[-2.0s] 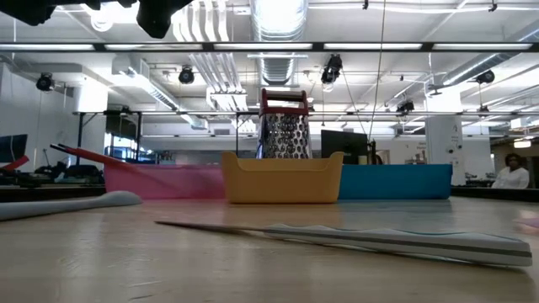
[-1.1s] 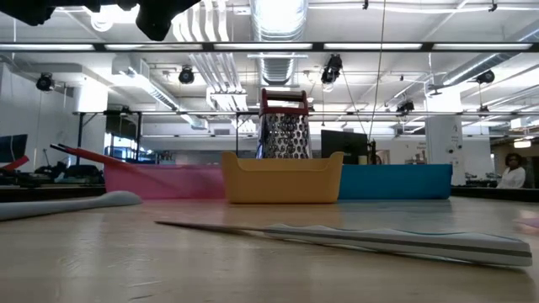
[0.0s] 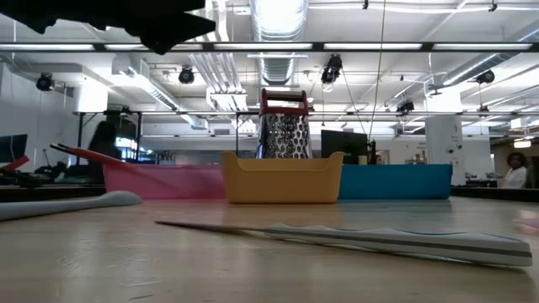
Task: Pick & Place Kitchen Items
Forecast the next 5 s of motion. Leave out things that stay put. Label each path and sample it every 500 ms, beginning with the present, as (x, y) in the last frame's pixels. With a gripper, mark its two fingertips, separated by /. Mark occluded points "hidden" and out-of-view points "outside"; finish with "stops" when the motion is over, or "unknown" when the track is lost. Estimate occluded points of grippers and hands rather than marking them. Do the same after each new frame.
robot's left gripper: (205, 22)/(195, 1) outside outside outside outside stops

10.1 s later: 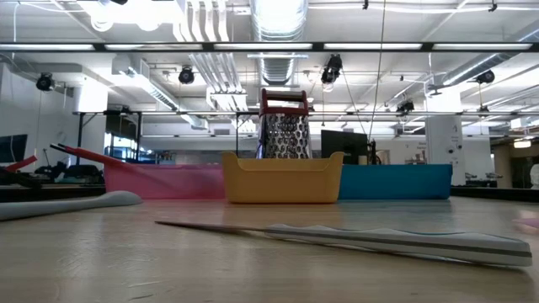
robot's left gripper: outside outside outside (170, 1)/outside stops

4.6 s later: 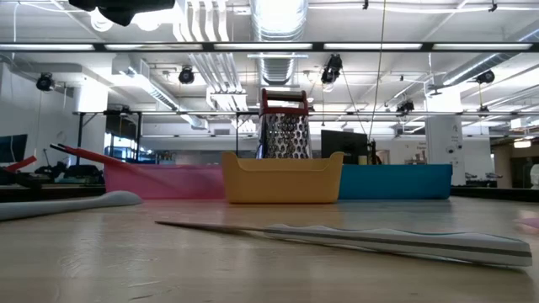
gray spatula: (52, 206) (52, 206) (52, 206) (52, 206) (52, 206) (52, 206) (52, 206) (52, 206) (52, 206) (55, 206) (66, 205)
robot's left gripper: (167, 2)/outside outside (167, 5)/(165, 3) (170, 7)/(168, 5) (171, 1)/outside (154, 49)/(153, 45) (74, 123)/(75, 104) (40, 156)/(55, 141) outside/(22, 209) outside/(24, 225) (3, 220)/(12, 222)

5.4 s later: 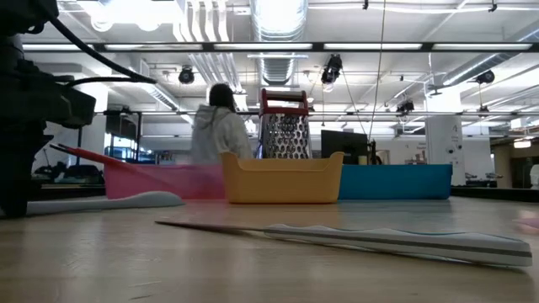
gray spatula: (76, 205) (88, 160) (104, 117) (121, 101) (141, 123) (131, 145) (124, 160) (123, 163) stops
robot's left gripper: (14, 206)/(18, 208) (60, 156)/(64, 154) (68, 96)/(71, 96) (93, 92)/(93, 94) (113, 108)/(111, 110) (101, 135)/(99, 137) (100, 146)/(95, 151) (109, 125)/(109, 125) (157, 71)/(157, 56) outside outside

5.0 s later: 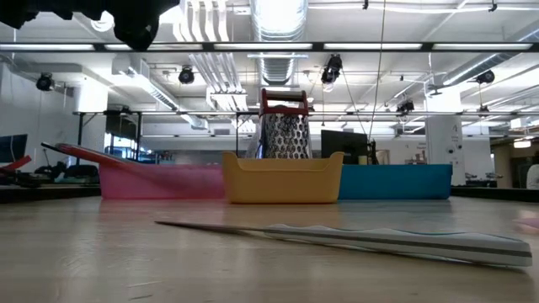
large knife with teal handle: hidden hidden hidden hidden hidden hidden hidden (515, 163) (422, 110) (333, 79) (290, 120)
robot's left gripper: outside outside (176, 0)/outside (176, 1)/outside (176, 1)/outside (176, 2)/outside (176, 3)/outside (176, 3)/outside (176, 3)/outside outside outside
robot's right gripper: outside (532, 40)/(520, 48) outside outside outside outside outside (532, 184)/(532, 184) (379, 107)/(380, 108) (298, 50)/(299, 51) (268, 112)/(268, 112)

